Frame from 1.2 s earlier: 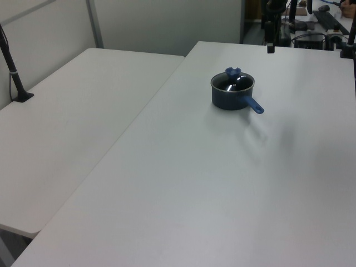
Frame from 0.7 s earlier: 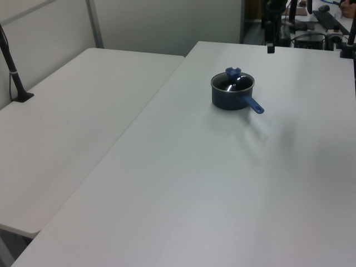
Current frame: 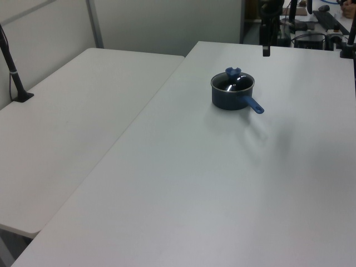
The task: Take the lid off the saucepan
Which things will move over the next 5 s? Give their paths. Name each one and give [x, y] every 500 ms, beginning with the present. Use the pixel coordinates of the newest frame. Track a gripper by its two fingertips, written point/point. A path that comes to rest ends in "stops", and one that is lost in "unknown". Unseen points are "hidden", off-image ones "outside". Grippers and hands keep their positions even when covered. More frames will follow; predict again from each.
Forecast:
gripper: [274, 46]/[267, 56] [269, 45]/[262, 55] [266, 46]/[258, 56] [266, 47]/[257, 57] [264, 51]/[255, 61] [259, 47]/[251, 57] [250, 53]/[247, 64] [241, 62]/[237, 74] [235, 64]/[230, 76] [233, 69]/[230, 76] [233, 68]/[229, 76]

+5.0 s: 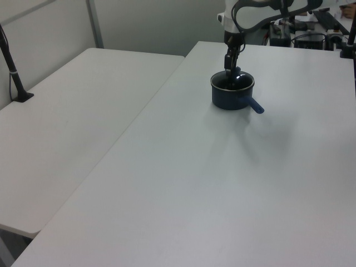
glass lid with blue knob: [233, 80] [229, 67] [219, 79] [211, 102] [214, 126] [216, 141] [216, 145] stops
gripper: [233, 68]/[229, 75] [231, 55]/[227, 61] [220, 66]/[215, 73] [212, 88]/[207, 96] [215, 115]/[210, 125] [216, 128]/[211, 138] [215, 132]/[211, 142] [216, 132]/[211, 143] [215, 123]/[208, 139] [231, 84]/[222, 97] [257, 50]/[250, 61]

